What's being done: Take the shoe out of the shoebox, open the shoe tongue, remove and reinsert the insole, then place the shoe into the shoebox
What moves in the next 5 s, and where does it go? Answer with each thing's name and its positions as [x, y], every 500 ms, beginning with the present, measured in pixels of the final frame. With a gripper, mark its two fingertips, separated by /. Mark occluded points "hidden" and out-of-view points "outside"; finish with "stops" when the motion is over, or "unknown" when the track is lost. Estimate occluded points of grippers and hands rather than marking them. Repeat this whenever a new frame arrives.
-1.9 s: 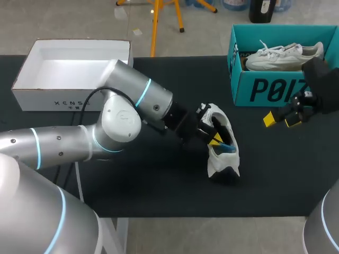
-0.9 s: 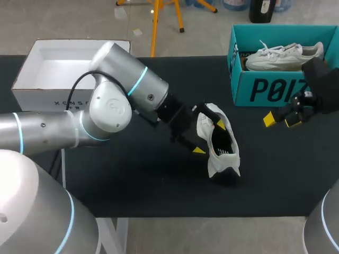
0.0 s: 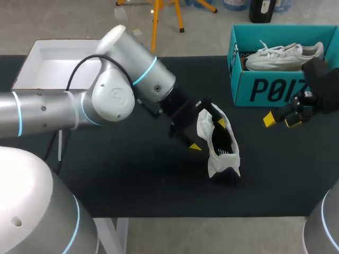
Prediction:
robot's left gripper: [223, 128]/[202, 148] [223, 133]/[204, 143] [219, 145]/[218, 145] [223, 155]/[223, 155] [224, 158]/[224, 158] [222, 137]/[222, 137] [229, 136]/[222, 138] [238, 131]/[213, 138] [240, 115]/[214, 123] [228, 94]/[205, 102] [215, 109]/[211, 111]

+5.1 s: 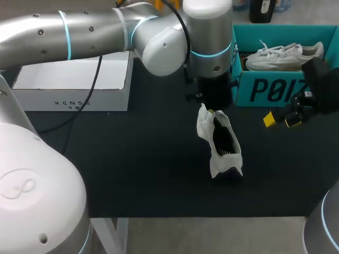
robot's left gripper: [214, 112]/[213, 112] [216, 128]/[216, 128] [211, 123]/[211, 123] [210, 122]/[210, 122] [220, 120]/[220, 120] [218, 126]/[218, 126] [216, 116]/[216, 116] [221, 123]/[221, 123] [213, 128]/[212, 128] [215, 124]/[201, 136] [218, 121]/[199, 139]
robot's right gripper: [266, 125]/[285, 125] [266, 125]/[285, 125] [266, 125]/[285, 125] [266, 125]/[285, 125] [266, 125]/[285, 125] [266, 125]/[285, 125] [266, 125]/[285, 125] [266, 125]/[285, 125] [266, 125]/[285, 125] [267, 125]/[286, 125] [302, 119]/[323, 117]

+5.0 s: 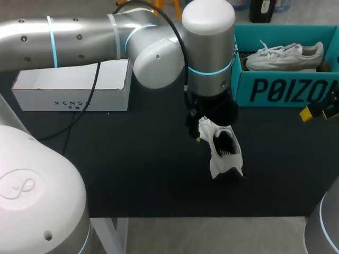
white sneaker with black markings: [220, 143] [220, 143] [220, 143] [220, 143] [220, 143] [220, 143] [232, 137] [218, 118] [193, 103] [176, 94] [160, 85]
robot's left gripper: [218, 121]/[199, 139] [217, 123]/[200, 142] [219, 129]/[213, 153] [227, 145]/[227, 171] [229, 150]/[231, 175] [232, 153]/[233, 173] [234, 163]/[235, 167] [205, 148]/[205, 151] [156, 123]/[155, 126] [137, 114]/[135, 116] [130, 107]/[128, 109]
robot's right gripper: [302, 119]/[323, 117] [315, 127]/[336, 125] stops

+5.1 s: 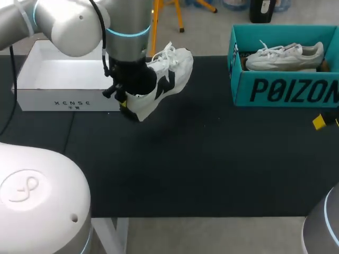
white sneaker with black markings: [157, 84] [123, 69] [89, 62] [69, 62] [74, 73] [75, 79] [75, 81] stops
robot's left gripper: [125, 102]/[123, 104] [81, 72]/[78, 73] [34, 56]/[31, 56] [21, 56]/[18, 56] [34, 62]/[31, 62] [35, 73]/[32, 73] [36, 80]/[31, 80] [53, 65]/[29, 66] [56, 61]/[30, 63] stops
robot's right gripper: [315, 127]/[336, 125] [315, 127]/[336, 125] [315, 127]/[336, 125] [315, 127]/[336, 125] [315, 127]/[336, 125] [315, 127]/[336, 125] [315, 127]/[336, 125] [315, 127]/[336, 125] [315, 127]/[336, 125] [334, 103]/outside [326, 80]/outside

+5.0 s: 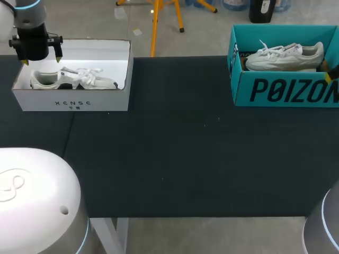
white laced sneaker: [285, 59] [285, 59] [285, 59] [285, 59] [285, 59] [285, 59] [285, 59] [285, 59] [285, 57] [286, 50] [285, 42]
robot's right gripper: [326, 80]/outside [311, 61]/[333, 56] [307, 58]/[331, 55] [307, 51]/[330, 48] [309, 46]/[331, 44] [310, 51]/[332, 49] [310, 53]/[331, 51] [310, 55]/[325, 54] [318, 55]/[320, 55] [320, 43]/[323, 43] [331, 27]/[334, 26]

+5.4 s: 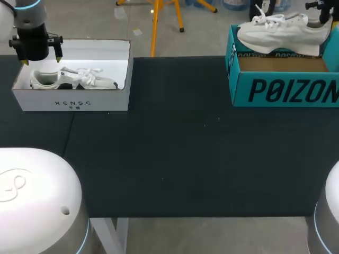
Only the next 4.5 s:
white laced sneaker: [284, 35] [258, 62] [227, 105] [228, 109] [215, 132] [213, 132] [214, 136] [215, 139] stops
robot's right gripper: [325, 30]/[329, 29] [303, 58]/[307, 57] [276, 96]/[280, 95] [277, 96]/[281, 95] [265, 117]/[269, 116] [259, 123]/[263, 123] [258, 127]/[262, 127] [258, 134]/[262, 134] [255, 136]/[261, 135] [238, 123]/[265, 117]

